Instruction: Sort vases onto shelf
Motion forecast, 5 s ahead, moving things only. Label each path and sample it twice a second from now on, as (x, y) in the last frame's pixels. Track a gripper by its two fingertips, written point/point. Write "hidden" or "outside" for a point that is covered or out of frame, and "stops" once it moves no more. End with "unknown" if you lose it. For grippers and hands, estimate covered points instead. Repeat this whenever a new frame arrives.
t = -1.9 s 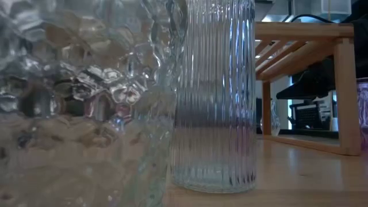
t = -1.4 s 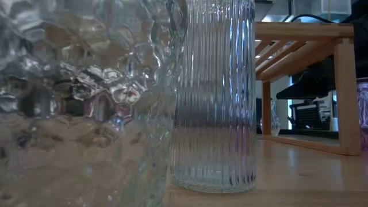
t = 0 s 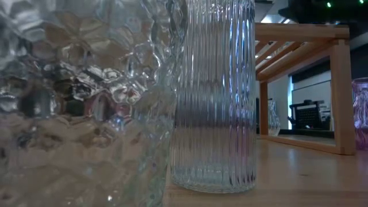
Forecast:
black robot gripper: (279, 12)/(283, 14) outside outside outside outside outside (254, 89)/(269, 91) (257, 103)/(275, 102) (259, 109)/(272, 111) (259, 108)/(271, 109) (258, 103)/(268, 102)

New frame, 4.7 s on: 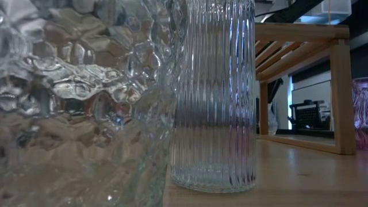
small clear glass vase: (267, 118) (267, 118) (267, 118) (266, 118) (265, 118) hidden hidden hidden (266, 18) (267, 21) hidden
black robot gripper: (259, 105)/(270, 103) (258, 101)/(267, 100) (258, 102)/(269, 101) (260, 110)/(273, 113) (260, 112)/(273, 118) outside outside outside outside outside outside

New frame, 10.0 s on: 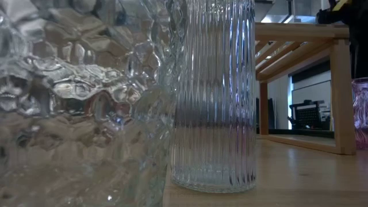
black robot gripper: (355, 82)/(367, 81) (360, 89)/(367, 88) (358, 84)/(367, 79) outside outside outside outside outside outside outside outside

